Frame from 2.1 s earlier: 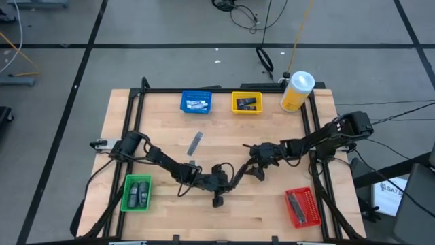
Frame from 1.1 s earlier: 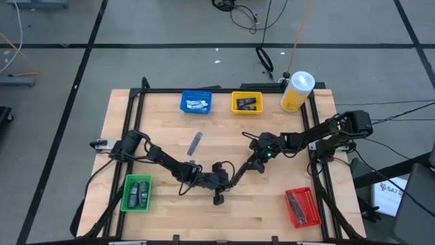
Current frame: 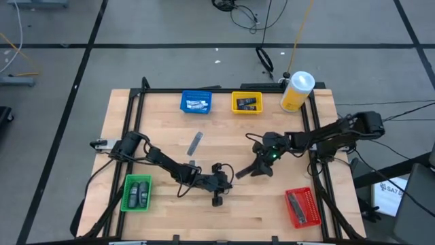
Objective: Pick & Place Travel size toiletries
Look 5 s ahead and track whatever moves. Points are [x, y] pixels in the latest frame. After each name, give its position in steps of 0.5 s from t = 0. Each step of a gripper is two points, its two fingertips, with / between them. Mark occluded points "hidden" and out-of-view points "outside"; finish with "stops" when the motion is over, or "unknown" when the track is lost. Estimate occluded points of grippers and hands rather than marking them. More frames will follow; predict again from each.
black comb: [247, 171] [247, 171] [245, 176] [243, 177] [240, 179] [239, 177] [242, 178] [237, 178] stops
robot's left gripper: [230, 186]/[230, 187] [232, 181]/[232, 182] [233, 173]/[233, 174] [237, 187]/[237, 188] [232, 176]/[232, 177] [234, 182]/[234, 183] stops
robot's right gripper: [250, 174]/[249, 168] [256, 168]/[259, 161] [251, 172]/[253, 166] [250, 175]/[251, 166] [250, 185]/[250, 175] [246, 181]/[247, 171] [244, 182]/[245, 174] [238, 185]/[240, 177] [235, 182]/[238, 175] [232, 183]/[234, 176] [237, 183]/[237, 179]

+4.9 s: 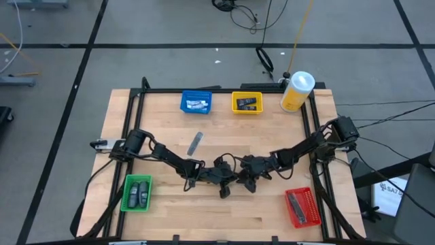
black comb: [238, 178] [243, 177] [280, 198] [292, 204] [296, 205] stops
grey flat packet: [195, 144] [195, 144] [195, 144] [195, 144] [195, 144] [195, 144] [195, 144] [195, 144] [195, 144] [206, 159] [217, 174]
robot's left gripper: [234, 179]/[234, 180] [223, 176]/[223, 177] [211, 173]/[212, 174] [209, 172]/[210, 173] [210, 173]/[210, 173] [210, 174]/[210, 174] [203, 168]/[203, 168] [176, 153]/[177, 153] [193, 139]/[193, 139] [201, 142]/[201, 142] [226, 182]/[226, 182]
robot's right gripper: [236, 183]/[237, 178] [238, 178]/[238, 178] [272, 194]/[272, 194] [309, 204]/[309, 204] [302, 202]/[303, 201] [296, 207]/[300, 205] [270, 194]/[270, 190] [232, 185]/[232, 179] [226, 188]/[226, 184] [228, 191]/[227, 187] [229, 192]/[229, 188]

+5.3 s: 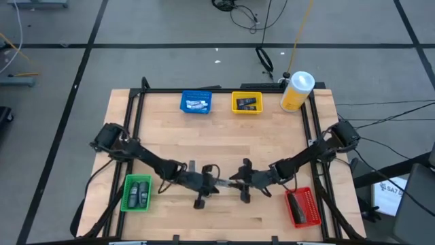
robot's left gripper: [220, 193]/[220, 193] [221, 184]/[221, 184] [221, 183]/[221, 183] [223, 185]/[223, 185] [221, 187]/[221, 187] [217, 188]/[217, 188] [220, 185]/[220, 186] [221, 186]/[221, 186] stops
robot's right gripper: [228, 186]/[229, 181] [224, 185]/[226, 176] [225, 190]/[227, 181] [229, 191]/[230, 182] [230, 192]/[231, 182] [228, 192]/[228, 183] [226, 193]/[226, 184] [228, 195]/[227, 185] [225, 194]/[225, 185] [227, 191]/[227, 181] [231, 187]/[234, 179]

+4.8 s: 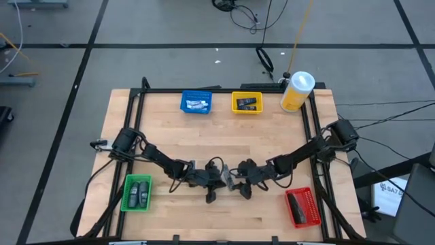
grey flat packet: [227, 177] [228, 177] [228, 177] [227, 176] [226, 176] [226, 175] [226, 174] [227, 173] [228, 171] [240, 176] [253, 180]
robot's left gripper: [223, 185]/[223, 185] [224, 184]/[224, 184] [224, 184]/[224, 184] [225, 182]/[225, 182] [227, 182]/[227, 182] [227, 182]/[227, 182] [227, 178]/[228, 178] [227, 180]/[227, 180] [227, 178]/[227, 178] [227, 177]/[227, 177] [225, 181]/[225, 182]
robot's right gripper: [232, 187]/[234, 178] [231, 189]/[233, 180] [229, 188]/[232, 180] [228, 186]/[230, 178] [227, 188]/[228, 180] [226, 189]/[227, 180] [223, 191]/[224, 182] [230, 182]/[232, 173] [229, 179]/[232, 170] [226, 183]/[228, 175] [232, 180]/[232, 180]

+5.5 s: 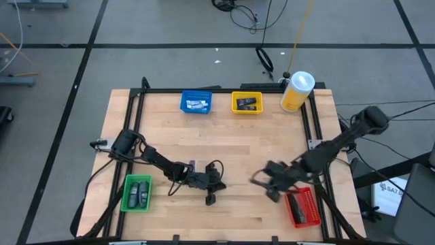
grey flat packet: [265, 184] [276, 193] [287, 202] [298, 210] stops
grey flat packet: [192, 174] [192, 174] [192, 174] [192, 174] [192, 174] [192, 174] [205, 180] [208, 181] [208, 182] [211, 182] [212, 180]
robot's left gripper: [223, 190]/[223, 191] [223, 191]/[223, 192] [223, 192]/[223, 193] [223, 196]/[222, 197] [206, 184]/[206, 185] [179, 175]/[180, 175] [223, 197]/[223, 197] [204, 168]/[204, 169] [205, 182]/[205, 182] [212, 184]/[212, 185] [200, 172]/[200, 173]
robot's right gripper: [263, 187]/[263, 187] [316, 217]/[317, 217] [304, 204]/[307, 204] [295, 212]/[301, 210] [247, 182]/[248, 172] [221, 193]/[219, 184] [232, 202]/[230, 192] [224, 197]/[223, 188] [214, 193]/[213, 180] [219, 184]/[219, 177] [219, 182]/[219, 181]

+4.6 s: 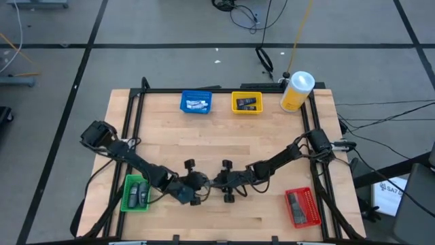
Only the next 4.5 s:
grey flat packet: [211, 182] [213, 180] [215, 179] [216, 180] [221, 180] [224, 179] [226, 181] hidden hidden hidden
robot's left gripper: [210, 180]/[210, 181] [196, 169]/[197, 170] [191, 166]/[191, 167] [205, 167]/[205, 168] [216, 183]/[216, 183] [217, 185]/[217, 186] [212, 181]/[212, 181] [208, 173]/[208, 173] stops
robot's right gripper: [219, 183]/[219, 178] [219, 182]/[219, 181] [226, 182]/[226, 182] [220, 188]/[218, 181] [220, 182]/[217, 173] [222, 184]/[219, 175] [227, 189]/[227, 188] [292, 209]/[293, 209] [322, 199]/[323, 199] [305, 215]/[308, 213]

